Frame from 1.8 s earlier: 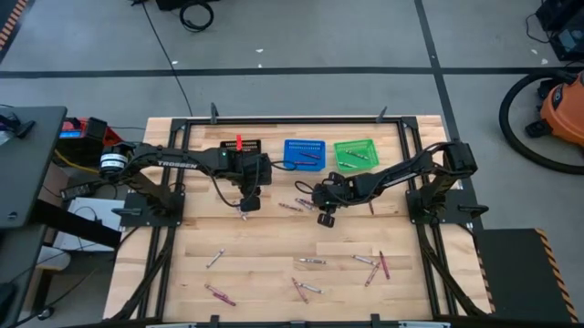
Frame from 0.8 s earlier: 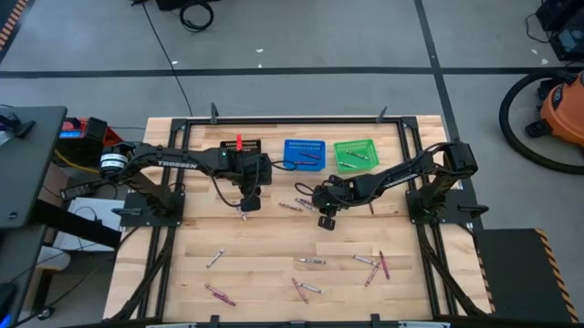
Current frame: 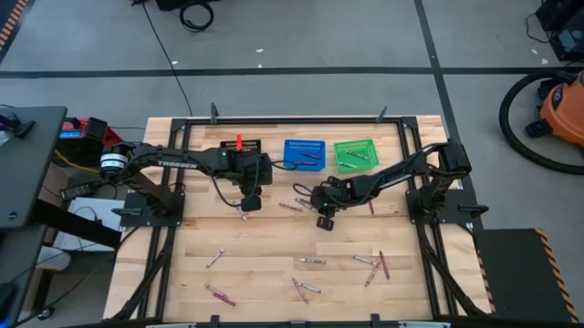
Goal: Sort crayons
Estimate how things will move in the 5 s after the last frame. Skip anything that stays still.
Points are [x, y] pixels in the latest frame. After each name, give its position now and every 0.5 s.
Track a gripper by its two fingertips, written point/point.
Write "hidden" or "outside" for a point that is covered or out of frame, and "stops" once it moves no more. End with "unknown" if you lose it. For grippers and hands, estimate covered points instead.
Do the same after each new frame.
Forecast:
magenta crayon: [310, 203] [310, 203] [311, 202] [313, 201] [314, 201] [315, 198] [313, 175] [313, 155] [313, 152] [311, 155] [310, 156]
robot's right gripper: [318, 207]/[319, 203] [319, 203]/[319, 203] [320, 203]/[320, 202] [324, 202]/[325, 201] [324, 201]/[324, 201] [323, 200]/[323, 200] [319, 179]/[319, 179] [318, 156]/[318, 156] stops

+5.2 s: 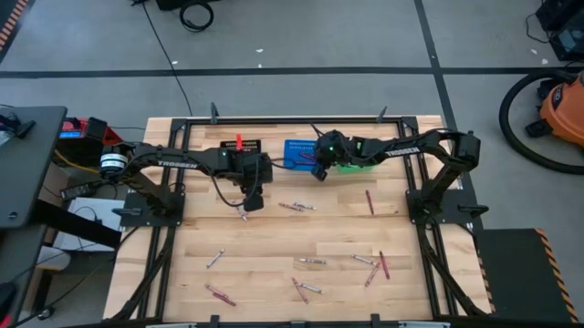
robot's left gripper: [261, 185]/[262, 190] [243, 195]/[245, 200] [228, 205]/[228, 211] [231, 205]/[229, 211] [239, 205]/[236, 210] [239, 204]/[236, 209] [239, 206]/[236, 211] [238, 204]/[235, 209] [236, 207]/[235, 207] [237, 208]/[237, 209] [248, 207]/[248, 208]
robot's right gripper: [314, 157]/[316, 154] [312, 156]/[314, 152] [321, 153]/[323, 149] [324, 154]/[326, 150] [324, 154]/[326, 150] [324, 155]/[326, 151] [324, 155]/[326, 151] [324, 155]/[326, 151] [324, 155]/[326, 151] [323, 158]/[325, 154] [319, 187]/[319, 182]

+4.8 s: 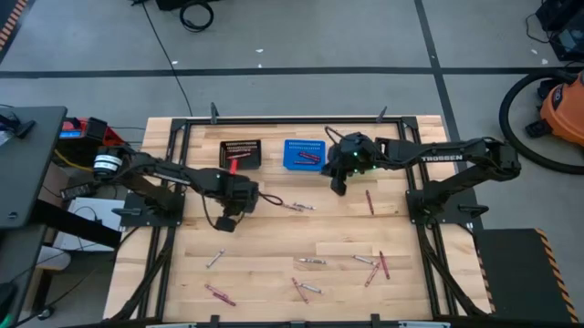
gray crayon: hidden hidden hidden [294, 190] [296, 183] [297, 179] [297, 177] [297, 176] [299, 173] [314, 162] hidden
robot's left gripper: [241, 209]/[241, 210] [265, 204]/[265, 205] [287, 196]/[287, 197] [294, 192]/[294, 193] [296, 184]/[296, 185] [297, 180]/[297, 181] [298, 178]/[298, 179] [296, 178]/[296, 179] [296, 174]/[297, 179] [292, 174]/[292, 180] [287, 177]/[288, 184]
robot's right gripper: [320, 175]/[321, 171] [315, 191]/[315, 186] [309, 193]/[309, 188] [303, 188]/[303, 181] [299, 187]/[299, 180] [298, 182]/[298, 174] [297, 179]/[297, 172] [291, 177]/[292, 176] [294, 175]/[294, 174] [316, 159]/[317, 158] [334, 149]/[335, 147]

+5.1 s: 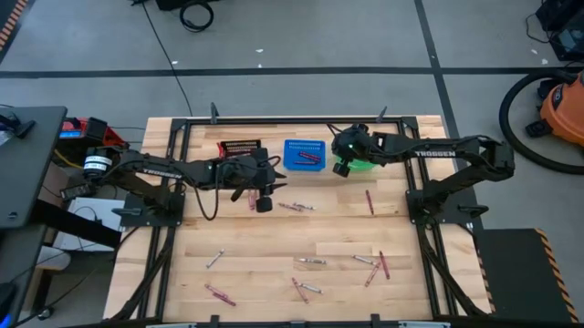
robot's left gripper: [286, 178]/[287, 184] [279, 183]/[279, 189] [278, 183]/[279, 189] [275, 184]/[276, 190] [270, 186]/[270, 192] [270, 186]/[271, 192] [270, 186]/[271, 192] [272, 186]/[272, 192] [271, 187]/[273, 192] [271, 202]/[273, 208] [271, 209]/[272, 214]
robot's right gripper: [336, 148]/[337, 146] [347, 150]/[348, 149] [346, 153]/[348, 150] [345, 153]/[347, 149] [347, 174]/[348, 170] [355, 210]/[356, 206] [363, 234]/[365, 230] [365, 239]/[367, 235] [361, 232]/[362, 228] [363, 237]/[364, 232] [367, 246]/[368, 241]

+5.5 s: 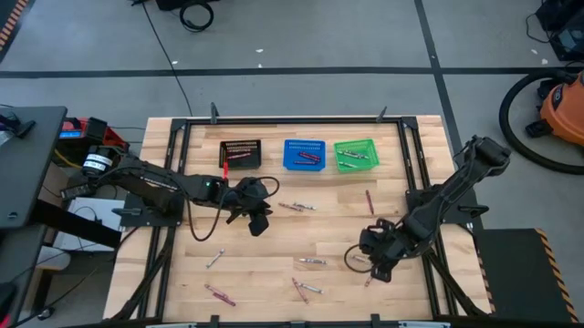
robot's right gripper: [369, 258]/[370, 254] [366, 258]/[368, 254] [365, 262]/[366, 257] [365, 262]/[366, 257] [365, 261]/[366, 257] [363, 258]/[364, 255] [359, 251]/[359, 250] [354, 229]/[354, 229] [352, 194]/[352, 194] [355, 162]/[355, 162] [357, 155]/[357, 155]

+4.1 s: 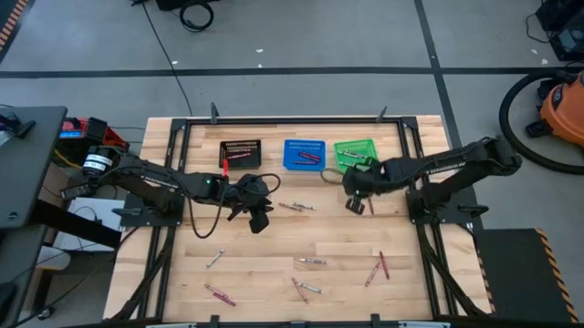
robot's left gripper: [272, 204]/[274, 209] [272, 204]/[273, 209] [271, 204]/[273, 210] [270, 204]/[271, 210] [271, 200]/[272, 205] [276, 205]/[277, 210] [283, 203]/[283, 209] [285, 197]/[285, 203] [292, 197]/[291, 203] [288, 202]/[287, 208] [286, 204]/[285, 210]
robot's right gripper: [352, 186]/[352, 185] [356, 159]/[356, 159] [357, 156]/[357, 155] [356, 157]/[357, 155] [356, 159]/[358, 154] [354, 160]/[356, 156] [353, 165]/[355, 161] stops

